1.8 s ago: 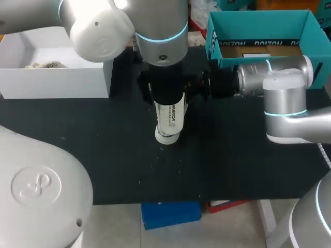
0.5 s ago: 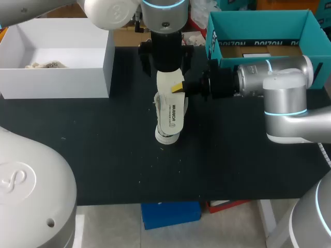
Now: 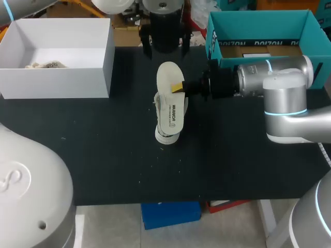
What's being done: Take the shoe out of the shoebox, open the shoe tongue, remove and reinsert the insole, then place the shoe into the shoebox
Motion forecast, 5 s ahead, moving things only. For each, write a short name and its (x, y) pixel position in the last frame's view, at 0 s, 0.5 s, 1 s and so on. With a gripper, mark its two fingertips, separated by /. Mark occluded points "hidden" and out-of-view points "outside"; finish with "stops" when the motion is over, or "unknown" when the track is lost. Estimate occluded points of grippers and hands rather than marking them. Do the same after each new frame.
robot's left gripper: (182, 57)/(155, 58) (183, 51)/(156, 53) (186, 59)/(159, 61) (188, 79)/(159, 82) (187, 100)/(157, 102) (186, 107)/(156, 110) (172, 96)/(145, 104) (157, 94)/(139, 106) (155, 94)/(142, 107) (155, 92)/(149, 112) (162, 89)/(159, 108)

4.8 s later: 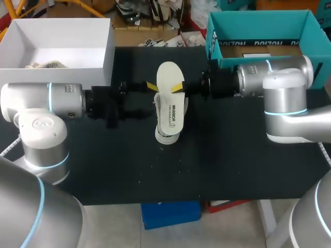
white insole: (171, 98) (171, 98) (171, 98) (171, 98) (169, 103) (167, 107) (157, 120) (150, 129) (148, 135) (149, 136) (154, 129)
robot's left gripper: (158, 91)/(154, 111) (168, 91)/(166, 107) (171, 94)/(171, 102) (172, 97)/(172, 98) (172, 99)/(172, 100) (168, 105)/(168, 106) (158, 119)/(158, 120) (149, 129)/(148, 130) (148, 133)/(147, 134) (150, 135)/(150, 136) (156, 129)/(156, 130)
robot's right gripper: (171, 91)/(171, 91) (171, 91)/(171, 91) (171, 91)/(171, 91) (171, 91)/(171, 91) (172, 86)/(173, 91) (183, 87)/(188, 101) (199, 96)/(208, 111) (212, 104)/(224, 119) (220, 107)/(233, 122) stops

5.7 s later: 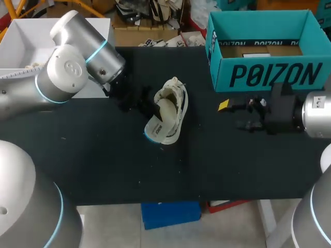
white insole: (161, 121) (163, 119) (165, 117) (167, 116) (166, 121) (166, 119) (167, 116) (169, 115) stops
robot's left gripper: (163, 121)/(162, 121) (165, 120)/(164, 121) (166, 116)/(165, 117) (171, 113)/(168, 116) (178, 111)/(160, 123) (168, 119)/(161, 123) (165, 119)/(165, 119) (167, 117)/(166, 118) (169, 115)/(168, 115) (168, 114)/(168, 114) (176, 110)/(164, 118)

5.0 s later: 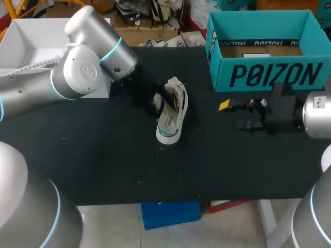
robot's left gripper: (175, 110)/(165, 117) (170, 116)/(161, 123) (167, 122)/(163, 124) (166, 121)/(165, 122) (168, 118)/(167, 119) (169, 116)/(168, 117) (168, 126)/(167, 126) (174, 117)/(160, 122) (162, 119)/(162, 119) (164, 125)/(164, 125) (166, 129)/(166, 129)

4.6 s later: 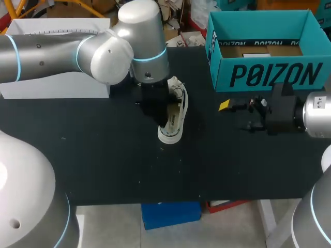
robot's left gripper: (165, 127)/(165, 127) (167, 130)/(167, 130) (169, 130)/(169, 130) (170, 119)/(170, 119) (161, 105)/(161, 105) (157, 88)/(157, 88) (169, 83)/(169, 83) (173, 94)/(173, 94) (172, 101)/(172, 101) (163, 90)/(154, 96) (158, 91)/(148, 93)

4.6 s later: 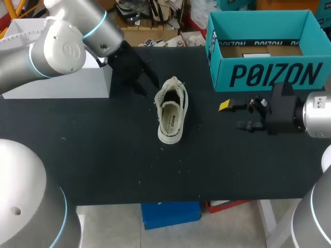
white canvas shoe: (172, 110) (172, 110) (172, 110) (172, 110) (172, 109) (173, 107) (173, 97) (169, 80) (150, 60) (130, 41) (119, 29)
white insole: (172, 112) (172, 112) (172, 112) (172, 112) (172, 111) (173, 109) (173, 99) (169, 82) (150, 63) (131, 44) (120, 33)
robot's left gripper: (160, 88)/(150, 94) (159, 93)/(149, 95) (162, 102)/(152, 103) (164, 108)/(154, 109) (165, 112)/(156, 113) (164, 113)/(163, 113) (166, 103)/(165, 103) (162, 82)/(161, 82) (157, 50)/(156, 51) (127, 38)/(126, 38) (114, 38)/(114, 39)

